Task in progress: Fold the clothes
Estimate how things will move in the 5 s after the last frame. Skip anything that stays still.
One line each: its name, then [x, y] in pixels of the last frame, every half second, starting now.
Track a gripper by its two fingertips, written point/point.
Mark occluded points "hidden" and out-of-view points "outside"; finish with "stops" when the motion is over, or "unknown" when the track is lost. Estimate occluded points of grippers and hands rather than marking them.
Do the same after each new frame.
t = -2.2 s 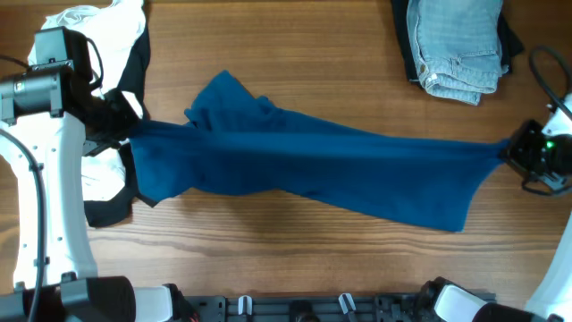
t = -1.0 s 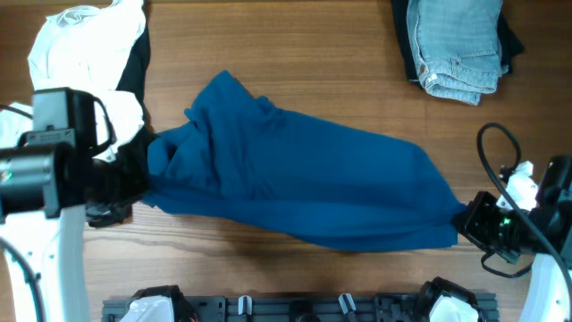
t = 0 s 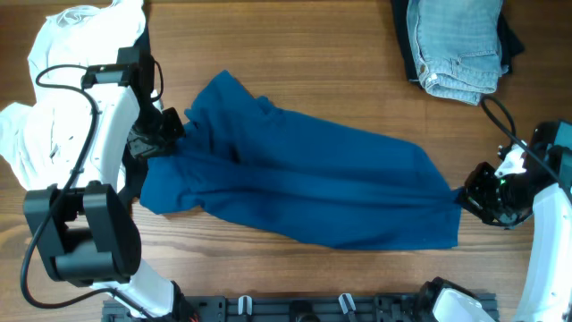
blue shirt: [297, 175] [297, 175] [297, 175] [297, 175] [297, 175] [297, 175] [297, 175] [297, 175] [297, 175] [291, 165] [281, 142]
robot's left gripper: [172, 154]/[172, 154] [157, 157]/[186, 146] [155, 121]/[198, 111] [203, 66]/[242, 77] [212, 73]/[246, 87] [229, 83]/[230, 83] [225, 68]/[226, 68] [210, 67]/[237, 77] [234, 85]/[240, 87] [220, 61]/[220, 61] [172, 71]/[172, 71]
robot's right gripper: [458, 200]/[459, 201] [443, 191]/[468, 214] [451, 164]/[485, 193] [431, 136]/[468, 154] [427, 130]/[464, 148] [430, 126]/[464, 141] [412, 123]/[444, 134] [408, 123]/[442, 136] [408, 122]/[442, 134] [408, 120]/[442, 133] [392, 102]/[424, 111]

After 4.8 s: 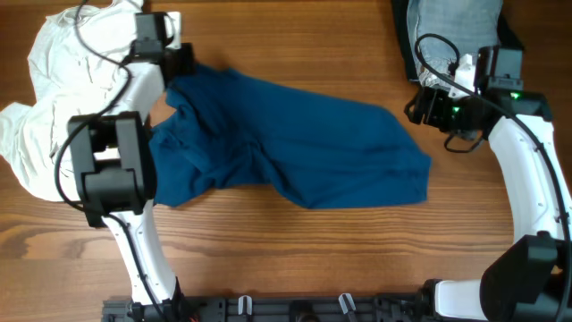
blue shirt: [282, 142] [280, 141] [279, 140] [279, 140] [279, 140] [281, 137] [284, 134] [284, 136] [283, 137] [283, 151] [278, 155]
robot's left gripper: [182, 58]/[183, 58] [174, 86]/[174, 86] [174, 88]/[174, 88] [174, 89]/[174, 89] [174, 89]/[174, 89] [174, 89]/[175, 89] [174, 90]/[175, 90] [168, 82]/[169, 82] [161, 84]/[161, 84] [172, 122]/[172, 122] [173, 121]/[173, 121]
robot's right gripper: [405, 108]/[439, 119] [383, 110]/[412, 118] [389, 118]/[403, 120] [403, 85]/[406, 85] [388, 104]/[404, 103] [390, 116]/[391, 116] [400, 92]/[400, 92] [398, 99]/[398, 99] [401, 107]/[402, 107] [403, 125]/[403, 125] [378, 160]/[380, 160]

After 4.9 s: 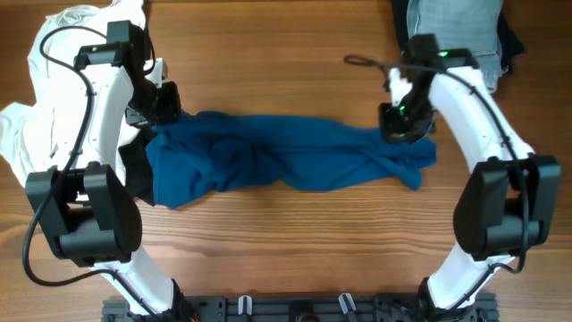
blue shirt: [279, 155] [275, 156] [275, 156] [275, 156] [277, 154] [281, 148] [282, 137] [284, 132] stops
robot's left gripper: [173, 121]/[173, 121] [173, 119]/[173, 119] [173, 116]/[173, 116] [173, 116]/[173, 116] [173, 116]/[173, 116] [169, 75]/[169, 75] [168, 73]/[169, 73] [168, 69]/[168, 69] [170, 64]/[170, 64] stops
robot's right gripper: [387, 143]/[387, 143] [372, 169]/[390, 169] [389, 147]/[409, 149] [387, 155]/[399, 156] [390, 156]/[390, 156] [425, 73]/[425, 73] [434, 83]/[435, 83] [439, 70]/[439, 70] [415, 73]/[442, 77] [411, 128]/[435, 140] [408, 162]/[419, 169]

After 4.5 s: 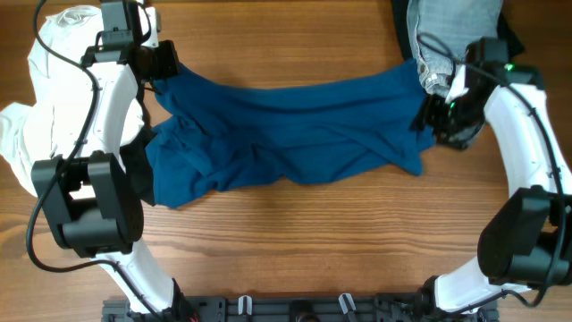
robot's right gripper: [411, 128]/[435, 140] [408, 162]/[419, 169] [412, 169]/[412, 169] [425, 121]/[426, 121] [403, 114]/[423, 124] [417, 62]/[439, 68] [384, 71]/[402, 72] [397, 54]/[416, 54] [405, 56]/[424, 57] [408, 58]/[419, 58] [413, 70]/[413, 70]

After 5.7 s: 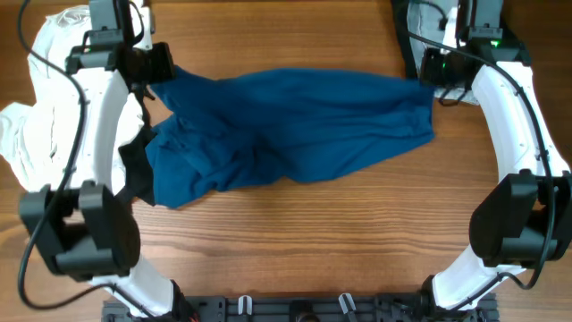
blue shirt: [282, 129] [281, 146] [286, 154] [288, 153] [287, 153] [292, 151] [322, 142] [334, 141] [315, 147] [306, 150] [302, 151]
robot's left gripper: [165, 69]/[165, 69] [168, 120]/[169, 120] [172, 151]/[172, 151] [159, 169]/[194, 161] [155, 159]/[197, 151] [147, 136]/[190, 127] [146, 128]/[190, 120] [146, 121]/[189, 113] stops
robot's right gripper: [432, 76]/[432, 76] [439, 104]/[439, 104] [455, 110]/[455, 110] [436, 111]/[465, 121] [418, 121]/[442, 128] [405, 125]/[417, 128] [423, 122]/[424, 123] [480, 99]/[481, 100] [404, 105]/[405, 106] [354, 123]/[356, 122] [335, 131]/[356, 128]

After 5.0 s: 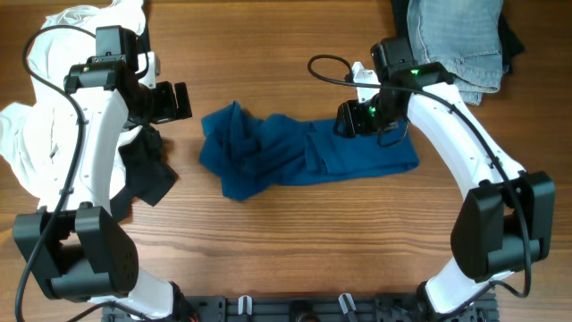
blue shirt: [302, 151] [302, 151] [302, 151] [302, 151] [308, 152] [314, 153] [270, 138] [262, 133] [287, 135] [305, 136] [326, 133]
robot's left gripper: [146, 119]/[189, 111] [172, 134]/[210, 130] [209, 139]/[234, 141] [223, 147]/[240, 151] [233, 143]/[247, 146] [247, 155]/[247, 155] [204, 120]/[204, 120] [203, 120]/[204, 120] [278, 102]/[278, 102] [331, 122]/[331, 122] [343, 120]/[344, 120]
robot's right gripper: [335, 131]/[356, 128] [331, 99]/[365, 93] [333, 103]/[369, 97] [333, 103]/[369, 97] [333, 103]/[369, 97] [338, 99]/[367, 95] [342, 114]/[342, 114] [332, 141]/[332, 141] [330, 143]/[331, 143] [331, 136]/[331, 136] [341, 102]/[341, 102]

